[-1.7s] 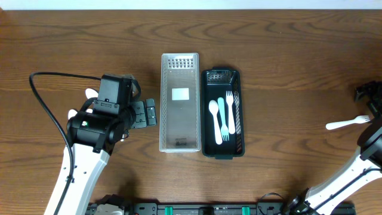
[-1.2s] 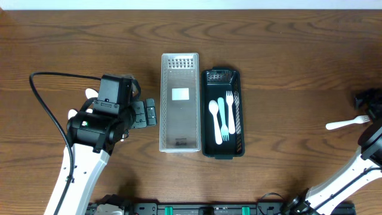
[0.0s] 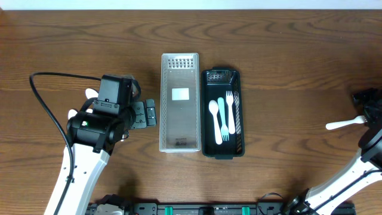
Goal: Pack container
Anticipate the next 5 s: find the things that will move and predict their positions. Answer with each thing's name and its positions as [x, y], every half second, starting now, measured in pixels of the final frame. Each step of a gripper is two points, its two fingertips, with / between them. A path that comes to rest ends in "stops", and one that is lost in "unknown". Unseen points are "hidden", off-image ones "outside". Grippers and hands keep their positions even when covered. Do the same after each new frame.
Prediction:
white plastic fork: [348, 122] [347, 121] [344, 118] [332, 106] [304, 102] [252, 111] [219, 118] [216, 119] stops
robot's left gripper: [118, 113]/[150, 109] [118, 113]/[150, 110] [118, 113]/[150, 110] [118, 114]/[150, 111] [118, 115]/[150, 111] [118, 115]/[150, 112] [118, 115]/[150, 112] [113, 114]/[146, 112] [99, 101]/[129, 96] [110, 108]/[137, 105] [113, 117]/[138, 114]
robot's right gripper: [358, 106]/[369, 125] [357, 109]/[365, 123] [358, 114]/[361, 119] [350, 114]/[353, 119] [295, 57]/[301, 60] [224, 84]/[230, 84] [210, 101]/[223, 100] [217, 82]/[231, 81] [281, 56]/[300, 60] stops

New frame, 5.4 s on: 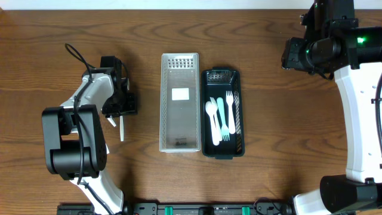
white plastic spoon: [121, 118] [128, 115] [134, 106] [170, 99] [183, 110] stops
robot's left gripper: [119, 115]/[132, 114] [125, 115]/[127, 115] [128, 113]/[129, 113] [173, 88]/[174, 88] [176, 101]/[187, 104] [157, 87]/[179, 90] [82, 82]/[108, 67] [85, 105]/[106, 89] [91, 106]/[111, 90] [97, 112]/[116, 97] [102, 108]/[112, 100]
robot's right gripper: [283, 58]/[301, 61] [283, 58]/[301, 61] [287, 57]/[306, 61] [297, 56]/[316, 61] [297, 56]/[316, 61] [297, 56]/[319, 61] [297, 56]/[319, 61] [297, 57]/[319, 62] stops

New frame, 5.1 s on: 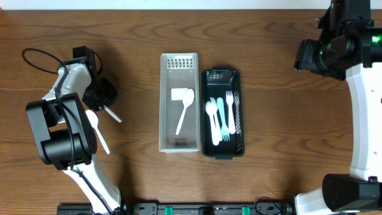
white plastic spoon: [103, 106] [105, 105] [106, 104] [116, 98] [161, 93] [175, 104] [177, 109] stops
robot's left gripper: [102, 108]/[111, 100] [104, 107]/[110, 102] [107, 105]/[107, 104] [110, 105]/[111, 105] [164, 84]/[165, 84] [172, 103]/[181, 103] [147, 89]/[176, 93] [71, 108]/[100, 94] [79, 136]/[104, 120] [88, 135]/[112, 121] [92, 133]/[109, 123]

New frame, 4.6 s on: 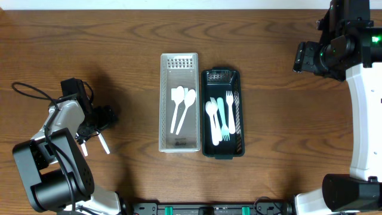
white plastic spoon: [97, 130] [97, 130] [103, 129] [118, 107] [170, 110] [176, 120] stops
robot's left gripper: [89, 136]/[112, 122] [95, 131]/[106, 124] [100, 128]/[101, 128] [116, 99]/[116, 98] [177, 99]/[178, 99] [166, 104]/[184, 108] [74, 90]/[100, 84] [52, 128]/[70, 113] [65, 135]/[81, 122] [72, 135]/[83, 127] [78, 131]/[79, 130]

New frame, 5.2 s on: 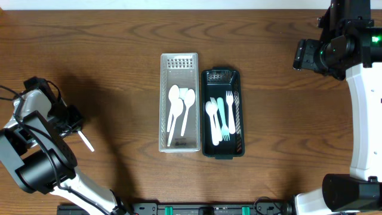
white plastic spoon: [79, 131] [97, 118] hidden hidden hidden [181, 113] stops
robot's left gripper: [78, 131]/[79, 131] [108, 99]/[109, 99] [175, 97]/[175, 97] [168, 103]/[186, 108] [120, 31]/[153, 30] [99, 34]/[132, 35] [92, 60]/[127, 61] [87, 107]/[123, 106] [88, 118]/[124, 117] [94, 136]/[128, 137] [96, 145]/[129, 147]
robot's right gripper: [296, 59]/[323, 65] [296, 58]/[323, 64] [296, 58]/[324, 64] [298, 49]/[325, 54] outside [285, 13]/[319, 11] [300, 48]/[341, 45] [290, 122]/[327, 123] [284, 143]/[318, 143] [282, 153]/[315, 153] [286, 132]/[322, 132]

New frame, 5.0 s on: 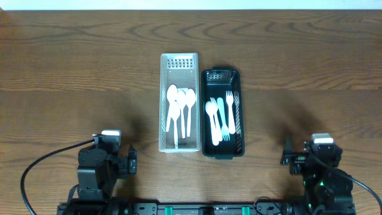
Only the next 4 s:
robot's left gripper: [96, 145]/[129, 147] [97, 146]/[129, 147] [97, 146]/[129, 147] [97, 146]/[129, 147] [88, 132]/[124, 131] [100, 122]/[132, 120] stops
robot's right gripper: [286, 132]/[322, 132] [281, 119]/[315, 119] stops

